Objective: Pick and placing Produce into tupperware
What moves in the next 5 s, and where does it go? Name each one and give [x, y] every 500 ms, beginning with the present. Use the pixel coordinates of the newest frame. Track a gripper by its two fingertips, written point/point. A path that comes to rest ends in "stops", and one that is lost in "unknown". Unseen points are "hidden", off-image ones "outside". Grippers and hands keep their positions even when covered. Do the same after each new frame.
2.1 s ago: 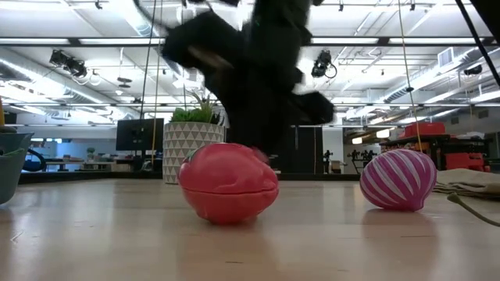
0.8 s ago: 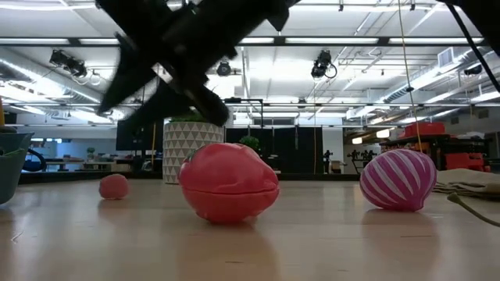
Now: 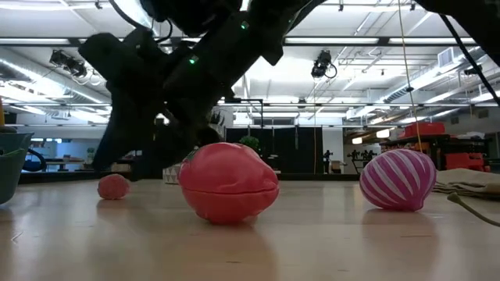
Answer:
small pink round fruit: [113, 187] [113, 187] [90, 136] [67, 86] [22, 64] [16, 87] [6, 84] [5, 127] [4, 153] stops
robot's right gripper: [91, 165]/[126, 177] [92, 193]/[127, 198] [103, 194]/[120, 199] [75, 126]/[89, 136] outside/[14, 62] outside/[5, 89] outside outside outside/[42, 69] [203, 69]/[237, 113] [200, 98]/[242, 134]

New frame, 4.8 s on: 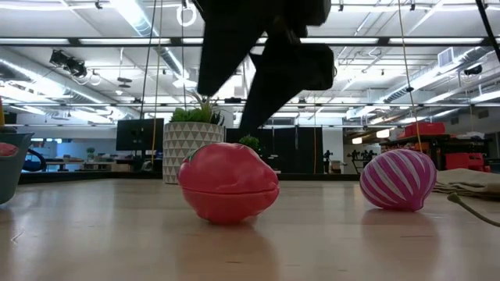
pink toy dragon fruit: [228, 183] [229, 183] [230, 183] [230, 180] [183, 144] [25, 2] [24, 10] [9, 22] [7, 16] [6, 12] [20, 32]
teal plastic tub: [6, 168] [6, 168] [6, 168] [6, 168] [6, 168] [6, 168] [6, 168] [6, 168] [6, 168] [7, 168] [18, 167]
robot's right gripper: [206, 93]/[245, 131] [189, 114]/[234, 147] [198, 176]/[244, 191] [202, 183]/[239, 195] [134, 132]/[187, 164] outside/[29, 8] outside/[17, 11] outside/[11, 29] outside/[6, 23] outside outside

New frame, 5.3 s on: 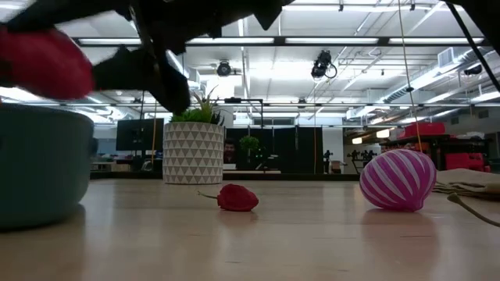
pink toy dragon fruit: [41, 62] [50, 115] [59, 168] stops
red chili pepper: [236, 197] [236, 197] [236, 197] [236, 197] [237, 198] [240, 198] [240, 198] [246, 196] [243, 197] stops
teal plastic tub: [31, 165] [52, 166] [72, 166] stops
robot's left gripper: outside outside outside [41, 5]/[40, 0] outside outside stops
robot's right gripper: [1, 17]/[50, 78] [27, 62]/[80, 117] [108, 53]/[143, 99] [190, 117]/[216, 139] [219, 181]/[245, 187] [193, 171]/[223, 182] [229, 212]/[254, 212] [226, 211]/[239, 213] [205, 193]/[211, 194] [199, 191]/[218, 198] [192, 187]/[222, 199]

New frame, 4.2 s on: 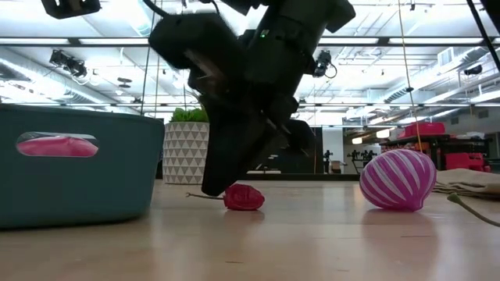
pink toy dragon fruit: [59, 168] [59, 168] [59, 168] [59, 168] [59, 168] [59, 168] [59, 168] [59, 168] [56, 168] [50, 168] [48, 168]
red chili pepper: [242, 197] [242, 197] [242, 197] [243, 197] [246, 197] [248, 196] [200, 148] [153, 100] hidden hidden hidden
robot's right gripper: [206, 194]/[210, 196] [192, 188]/[220, 199] [197, 192]/[223, 199] [204, 209]/[228, 210] [209, 218]/[227, 218] [217, 219]/[219, 219] [199, 143]/[199, 143] [110, 51]/[111, 52] [109, 106]/[122, 120] [170, 65]/[193, 97] [370, 85]/[391, 99]

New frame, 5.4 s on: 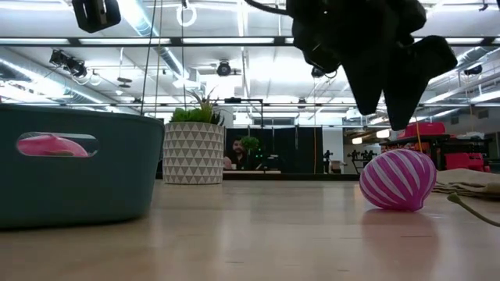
purple striped toy onion: [398, 180] [398, 180] [396, 180] [384, 177] [372, 175] [381, 176] [404, 180] [427, 184] [417, 185] [400, 184] [430, 185]
green-stemmed produce: [473, 210] [473, 210] [473, 210] [473, 210] [473, 210] [477, 210] [483, 211] [489, 212] hidden hidden hidden
robot's right gripper: [369, 116]/[400, 131] [409, 149]/[443, 157] [392, 185]/[429, 193] [392, 203]/[426, 210] [379, 199]/[411, 206] [352, 186]/[385, 200] [241, 94]/[272, 135] [305, 126]/[329, 168] [325, 125]/[340, 167] [413, 146]/[400, 174] [384, 163]/[375, 189]

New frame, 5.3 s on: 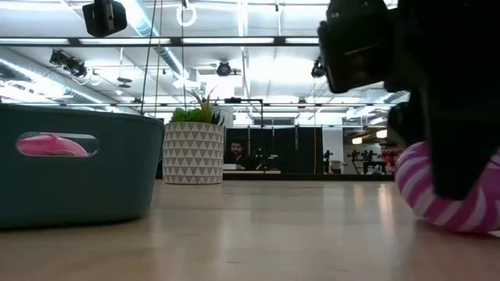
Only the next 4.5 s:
purple striped toy onion: [455, 186] [452, 187] [365, 142] [240, 79] [148, 59] [126, 83] [120, 102] [114, 122] [111, 130] [111, 130]
robot's left gripper: outside outside outside outside outside outside [91, 20]/[91, 16] [93, 17]/[93, 15] [93, 16]/[93, 15] [98, 16]/[98, 14]
robot's right gripper: [451, 201]/[426, 219] [465, 219]/[441, 226] [415, 202]/[426, 218] [177, 51]/[207, 94] [9, 32]/[60, 84] [120, 95]/[159, 119] [84, 91]/[132, 123] [74, 114]/[134, 147] outside/[268, 47] outside/[463, 87]

